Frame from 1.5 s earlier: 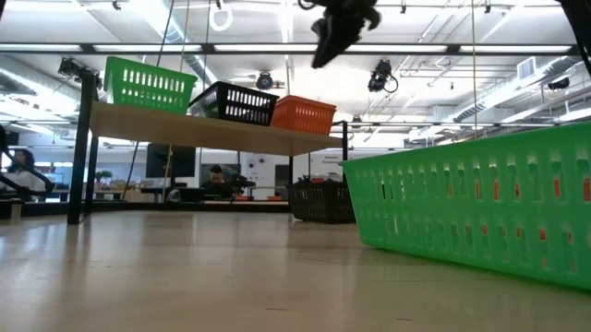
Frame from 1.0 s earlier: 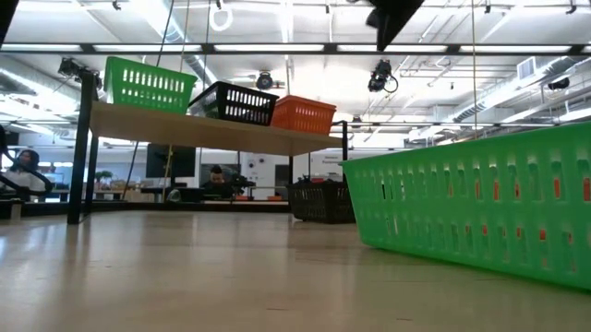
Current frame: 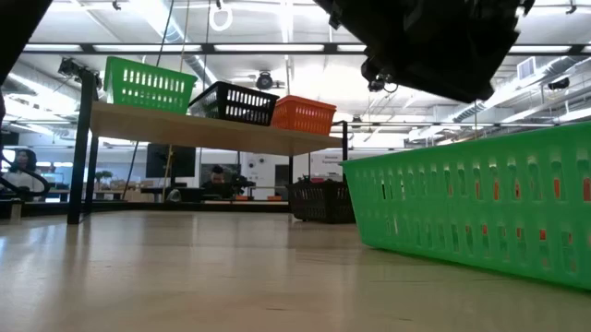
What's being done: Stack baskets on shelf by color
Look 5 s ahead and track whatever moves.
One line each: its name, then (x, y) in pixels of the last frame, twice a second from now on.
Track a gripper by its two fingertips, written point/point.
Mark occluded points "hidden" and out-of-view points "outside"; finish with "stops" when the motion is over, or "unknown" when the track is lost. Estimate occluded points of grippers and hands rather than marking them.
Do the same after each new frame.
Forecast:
green plastic basket: hidden hidden hidden hidden (441, 138) (368, 79) (288, 20) (261, 15) (250, 0) (257, 0) hidden
robot's left gripper: (472, 97)/(487, 94) outside outside outside outside outside outside outside outside outside outside
robot's right gripper: (476, 92)/(472, 100) (460, 154)/(462, 156) (440, 180)/(443, 179) (448, 205)/(449, 203) (464, 156)/(464, 156) (378, 50)/(378, 50) (297, 16)/(297, 16) (278, 12)/(278, 12) outside outside outside

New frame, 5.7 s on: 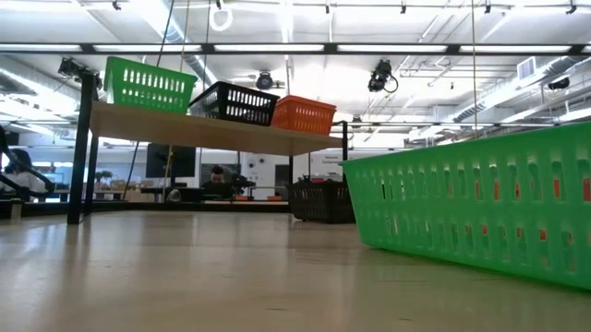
green plastic basket: hidden hidden hidden (269, 0) (223, 2) (173, 13) (182, 24) (186, 32) (167, 31) (132, 49) (132, 63)
robot's left gripper: outside outside outside outside outside outside (210, 12)/(210, 12) (210, 17)/(210, 17) (188, 7)/(188, 6) (155, 42)/(155, 42) (153, 56)/(155, 53)
robot's right gripper: outside outside outside outside (392, 46)/(367, 50) (426, 93)/(400, 100) (484, 140)/(455, 147) (511, 145)/(487, 151) (538, 127)/(513, 136) (527, 121)/(502, 132) (522, 120)/(498, 132)

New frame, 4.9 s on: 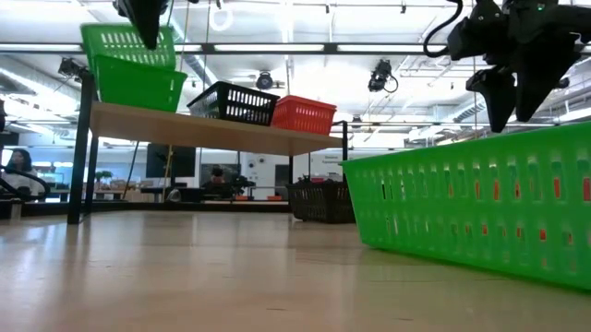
green plastic basket: (130, 59) (139, 77) stops
orange plastic basket: (526, 205) (526, 205) (526, 205) (526, 205) (525, 205) (517, 205) (505, 204) (490, 202) (432, 133) (362, 47) (311, 31)
robot's left gripper: (152, 52)/(153, 51) (170, 39)/(176, 29) outside outside outside outside outside outside outside outside outside
robot's right gripper: (522, 120)/(498, 132) (521, 120)/(497, 131) (493, 107)/(471, 122) (531, 146)/(509, 157) (534, 162)/(519, 175) (516, 185)/(508, 193) (499, 188)/(496, 193) (491, 197)/(487, 195) (468, 148)/(467, 148) (368, 41)/(368, 40) (320, 28)/(320, 28)

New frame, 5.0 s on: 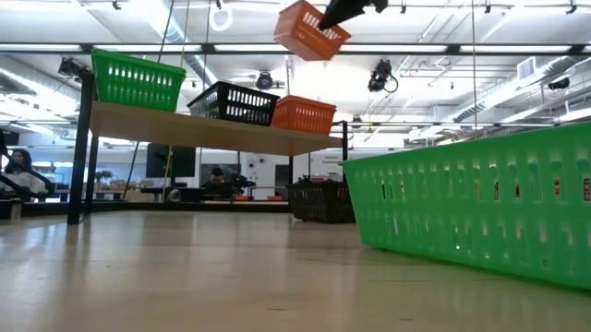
orange plastic basket: (311, 31) (307, 66) (305, 77) (304, 87) (304, 96) (305, 105) (307, 110) stops
black plastic basket: (327, 201) (327, 201) (327, 201) (327, 201) (327, 201) (327, 201) (327, 201) (327, 201) (327, 201) (342, 201) (367, 202)
robot's right gripper: (320, 28)/(320, 28) (319, 62)/(319, 61) (312, 73)/(311, 73) (313, 80)/(312, 79) (317, 85)/(315, 82) (312, 74)/(309, 71) (343, 78)/(341, 79) (333, 119)/(336, 124) (349, 159)/(350, 160) (378, 189)/(374, 185) (424, 207)/(416, 202)

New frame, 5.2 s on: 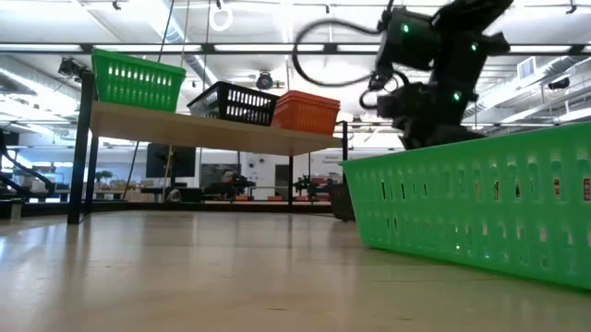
black plastic basket: (377, 202) (376, 203) (375, 203) (375, 203) (375, 200) (374, 186) (374, 172) (372, 98) (332, 57) (268, 63) (265, 59)
robot's left gripper: outside outside (328, 95)/(332, 100) (336, 128)/(331, 142) (355, 162)/(344, 182) (349, 191)/(340, 206) (351, 190)/(349, 192) (392, 92)/(392, 94) (343, 13)/(343, 13) (285, 52)/(285, 52) (283, 46)/(284, 46)
robot's right gripper: (414, 193)/(408, 189) (403, 103)/(400, 107) (485, 45)/(472, 59) (526, 22)/(505, 39) (572, 19)/(543, 37) (580, 49)/(552, 65) (581, 45)/(553, 63) (584, 33)/(555, 53) (556, 28)/(528, 45) (446, 61)/(436, 65) (448, 71)/(439, 75)

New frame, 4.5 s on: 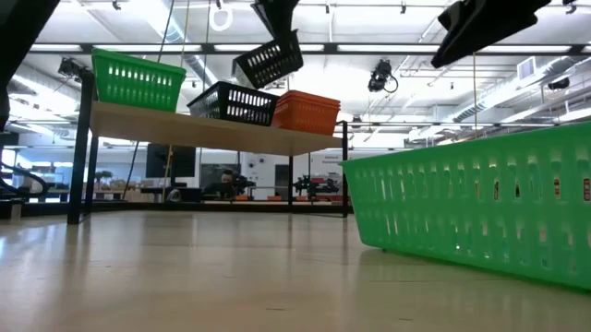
black plastic basket: (268, 63) (265, 59) (250, 45) (237, 55) (199, 72) (209, 82) (218, 91) (226, 99) stops
robot's left gripper: (285, 52)/(285, 52) (283, 46)/(284, 46) (269, 24)/(270, 23) (267, 34)/(268, 34) (214, 51)/(215, 51) (233, 43)/(234, 43) (244, 56)/(246, 56) (240, 58)/(248, 56) (274, 17)/(280, 11) (310, 6)/outside outside
robot's right gripper: (446, 61)/(436, 65) (448, 71)/(439, 75) (454, 76)/(445, 80) (467, 84)/(457, 88) (465, 84)/(457, 88) (445, 85)/(439, 89) (449, 85)/(442, 89) (450, 85)/(443, 90) (462, 78)/(452, 85) outside/(507, 24) outside

